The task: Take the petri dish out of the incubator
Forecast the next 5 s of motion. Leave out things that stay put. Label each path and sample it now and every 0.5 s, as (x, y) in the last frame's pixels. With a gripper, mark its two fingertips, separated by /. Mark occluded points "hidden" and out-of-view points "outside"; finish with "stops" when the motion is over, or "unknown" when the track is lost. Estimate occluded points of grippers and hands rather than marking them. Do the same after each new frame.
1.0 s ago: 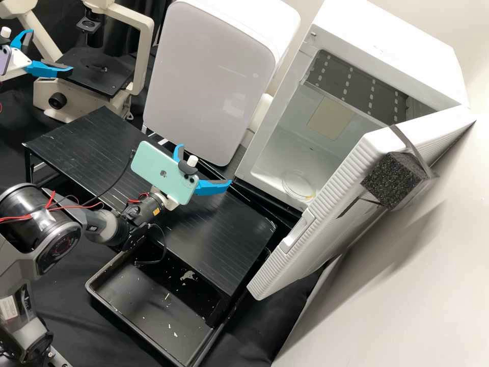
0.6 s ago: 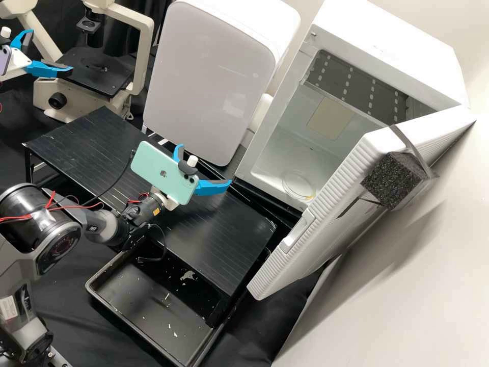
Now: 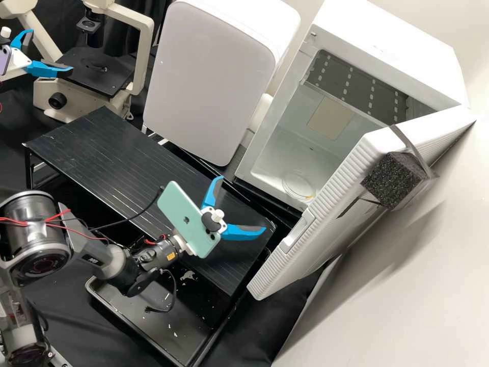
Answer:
clear petri dish: (299, 185) (299, 185) (299, 185) (299, 185) (299, 185) (299, 185) (294, 186) (287, 187) (281, 188) (244, 190) (193, 184)
right gripper: (222, 177)/(266, 229) (259, 171)/(298, 226) (269, 165)/(306, 216) (277, 165)/(310, 214) (278, 162)/(314, 206) (282, 163)/(315, 201) (279, 164)/(311, 200) (275, 167)/(305, 200) (271, 169)/(300, 201) (232, 171)/(263, 202) (178, 167)/(214, 193)

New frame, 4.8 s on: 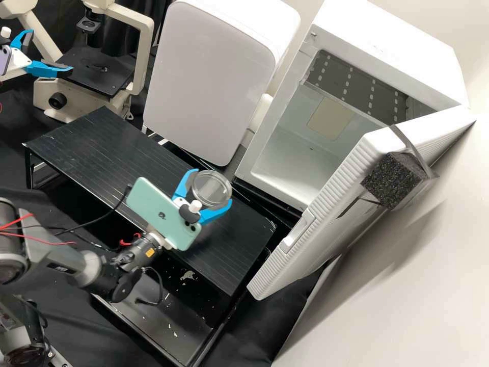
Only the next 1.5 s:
clear petri dish: (210, 188) (167, 179) (158, 187) (158, 187)
right gripper: (198, 170)/(231, 200) (149, 162)/(189, 184) (141, 172)/(180, 192) (137, 172)/(184, 196)

